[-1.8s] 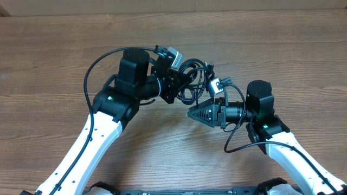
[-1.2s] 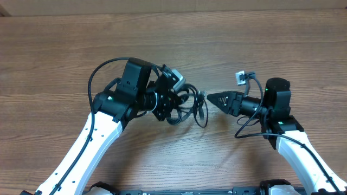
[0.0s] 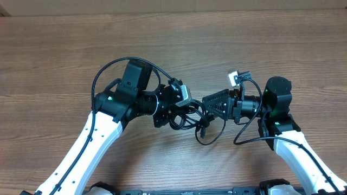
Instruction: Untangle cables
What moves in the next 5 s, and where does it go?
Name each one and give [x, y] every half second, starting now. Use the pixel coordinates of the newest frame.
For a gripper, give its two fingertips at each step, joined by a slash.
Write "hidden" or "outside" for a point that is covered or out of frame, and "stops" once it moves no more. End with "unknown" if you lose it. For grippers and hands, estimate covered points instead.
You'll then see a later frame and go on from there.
tangled black cable bundle: [193, 117] [192, 120] [192, 120] [195, 116] [198, 116] [199, 113] [202, 112] [204, 116] [206, 119] [207, 120] [202, 112]
robot's left gripper: [188, 110]/[188, 111] [189, 114]/[189, 114] [186, 112]/[187, 113] [193, 109]/[193, 109] [197, 110]/[197, 110] [198, 106]/[198, 107] [206, 104]/[206, 104] [208, 110]/[208, 111] [210, 120]/[210, 121] [210, 123]/[210, 124] [198, 105]/[198, 105]
robot's right gripper: [203, 105]/[203, 101] [204, 112]/[203, 105] [213, 109]/[211, 103] [207, 108]/[206, 102] [207, 106]/[207, 102] [206, 105]/[207, 102] [206, 105]/[208, 101] [206, 99]/[212, 97] [217, 87]/[227, 89] [239, 90]/[249, 96] [234, 90]/[247, 98]

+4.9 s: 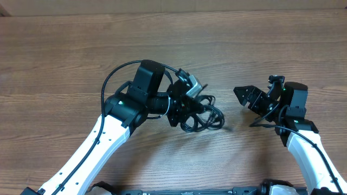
tangled black cable bundle: [201, 114] [207, 103] [212, 92] [217, 82] [220, 76] [223, 71] [227, 67] [233, 65] [235, 61] [239, 57] [236, 59]
robot's left gripper: [202, 108]/[202, 108] [190, 85]/[190, 85] [209, 86]/[209, 87] [209, 75]/[209, 75] [202, 59]/[202, 59] [212, 63]/[213, 63] [225, 69]/[225, 69] [229, 63]/[230, 63] [232, 64]/[233, 64] [239, 55]/[239, 55] [232, 56]/[233, 56]
robot's right gripper: [236, 89]/[248, 98] [226, 90]/[237, 97] [223, 90]/[227, 101] [224, 88]/[226, 100] [224, 87]/[225, 100] [226, 82]/[225, 96] [226, 82]/[225, 96] [226, 81]/[225, 95] [227, 80]/[228, 95] [227, 82]/[229, 98] [227, 84]/[230, 98]

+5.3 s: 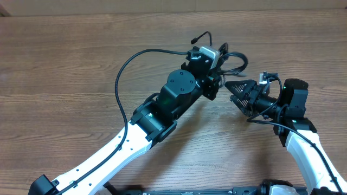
tangled black cable bundle: [225, 64] [220, 78] [216, 88] [213, 95] [210, 102] [210, 106] [210, 108] [209, 109] [210, 108] [214, 101] [218, 95]
robot's left gripper: [220, 61]/[220, 61] [210, 77]/[210, 77] [195, 70]/[195, 70] [197, 87]/[197, 87] [207, 98]/[207, 99] [209, 102]/[209, 102] [209, 102]/[209, 102] [207, 106]/[207, 106] [201, 96]/[215, 117] [180, 91]/[203, 106] [167, 93]/[193, 105]
robot's right gripper: [226, 85]/[231, 96] [223, 87]/[230, 87] [222, 91]/[228, 90] [223, 94]/[225, 85] [215, 104]/[214, 92] [212, 104]/[212, 95] [211, 104]/[210, 98] [211, 101]/[210, 100] [211, 99]/[211, 99] [224, 86]/[224, 86] [226, 81]/[226, 81]

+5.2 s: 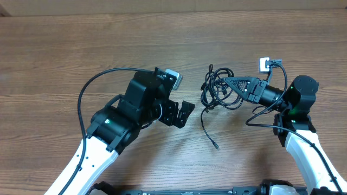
tangled black cable bundle: [219, 93] [219, 93] [220, 93] [220, 93] [220, 94] [221, 95] [221, 95] [223, 99] [207, 94] [196, 83] [186, 73]
robot's left gripper: [168, 94]/[193, 106] [172, 90]/[197, 98] [189, 93]/[208, 99] [194, 92]/[207, 96] [202, 93]/[210, 96] [204, 94]/[205, 94] [204, 93]/[204, 93] [207, 91]/[208, 91] [188, 87]/[188, 87] [170, 80]/[170, 80] [169, 79]/[169, 79]
robot's right gripper: [227, 80]/[227, 80] [226, 80]/[226, 80] [226, 81]/[226, 81] [226, 81]/[226, 81] [226, 81]/[226, 81] [225, 83]/[225, 83] [225, 83]/[225, 83] [224, 85]/[226, 84] [224, 82]/[228, 89] [223, 83]/[226, 91] [197, 90]/[201, 98]

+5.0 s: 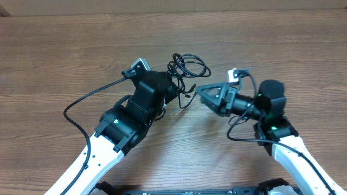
tangled black cable bundle: [185, 72] [184, 76] [181, 87] [182, 88] [183, 90] [182, 92] [181, 97] [172, 98] stops
robot's left gripper: [169, 79]/[169, 79] [172, 81]/[172, 80] [182, 76]/[182, 76] [183, 75]/[183, 75] [182, 71]/[182, 71] [177, 76]/[177, 76] [175, 84]/[175, 84] [149, 107]/[169, 92] [134, 121]/[155, 104] [146, 109]/[157, 96] [144, 105]/[152, 94]
robot's right gripper: [196, 90]/[200, 99] [187, 89]/[194, 101] [190, 89]/[199, 101] [189, 89]/[198, 101] [185, 90]/[194, 97] [186, 94]/[197, 102] [194, 93]/[207, 104] [205, 91]/[218, 105] stops

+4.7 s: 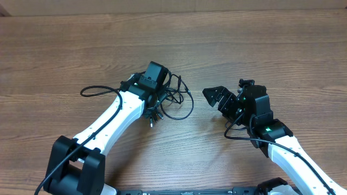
tangled black cable bundle: [170, 99] [170, 99] [170, 99] [170, 99] [171, 98] [172, 97] [173, 95] [173, 93] [185, 99] [192, 107] [193, 115]
robot's left gripper: [147, 107]/[157, 95] [146, 101]/[153, 91] [148, 100]/[153, 91] [149, 100]/[154, 92] [149, 98]/[152, 93] [149, 99]/[153, 92] [152, 98]/[152, 98] [155, 82]/[156, 82] [177, 80]/[177, 80] [185, 93]/[185, 93] [189, 95]/[189, 96]
robot's right gripper: [205, 91]/[219, 105] [205, 91]/[219, 104] [205, 91]/[219, 104] [205, 91]/[219, 104] [205, 91]/[219, 104] [205, 91]/[219, 104] [205, 91]/[218, 104] [202, 92]/[218, 99] [200, 96]/[216, 96] [198, 104]/[214, 96] [200, 109]/[210, 100]

